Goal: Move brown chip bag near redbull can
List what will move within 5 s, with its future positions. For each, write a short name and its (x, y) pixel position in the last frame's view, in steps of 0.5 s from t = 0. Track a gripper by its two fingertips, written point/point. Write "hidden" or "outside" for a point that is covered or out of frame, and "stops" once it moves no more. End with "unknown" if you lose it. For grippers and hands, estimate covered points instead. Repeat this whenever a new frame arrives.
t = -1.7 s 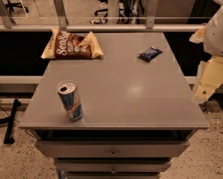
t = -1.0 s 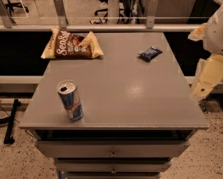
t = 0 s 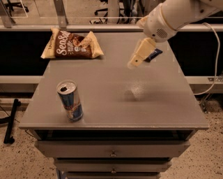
brown chip bag: (71, 46) (71, 46) (71, 46) (71, 46) (71, 46) (71, 46) (71, 46) (68, 47) (66, 47) stops
robot gripper: (130, 67)/(138, 24) (120, 61)/(131, 23) (111, 57)/(125, 22) (103, 53)/(119, 21) (88, 50)/(107, 23) (75, 49)/(95, 27) (70, 52)/(89, 33) (69, 51)/(85, 36) (70, 50)/(80, 40) (71, 51)/(76, 43) (71, 50)/(76, 43)

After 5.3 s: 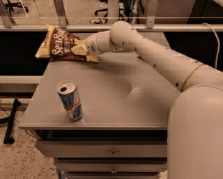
brown chip bag: (66, 46) (66, 46) (66, 46) (66, 46) (67, 46) (70, 46) stops
robot gripper: (71, 50)/(76, 43) (71, 50)/(76, 43) (71, 50)/(76, 43) (71, 50)/(76, 43) (71, 52)/(80, 41) (70, 56)/(86, 38) (70, 55)/(88, 34) (73, 56)/(89, 36) (77, 52)/(85, 40) (79, 47)/(83, 41) (79, 42)/(83, 38)

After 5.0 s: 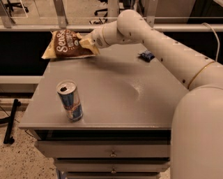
brown chip bag: (70, 45) (68, 51) (67, 58) (72, 66) (79, 73) (81, 80) (80, 85) (79, 86) (79, 86) (79, 90) (79, 90)
robot gripper: (79, 42)/(83, 38) (79, 44)/(82, 40) (79, 50)/(82, 47) (85, 56)/(87, 53) (91, 62)/(93, 59) (93, 69)/(95, 65) (92, 74)/(94, 71) (92, 77)/(94, 72) (92, 78)/(94, 73) (91, 85)/(104, 71) (100, 86)/(122, 64)

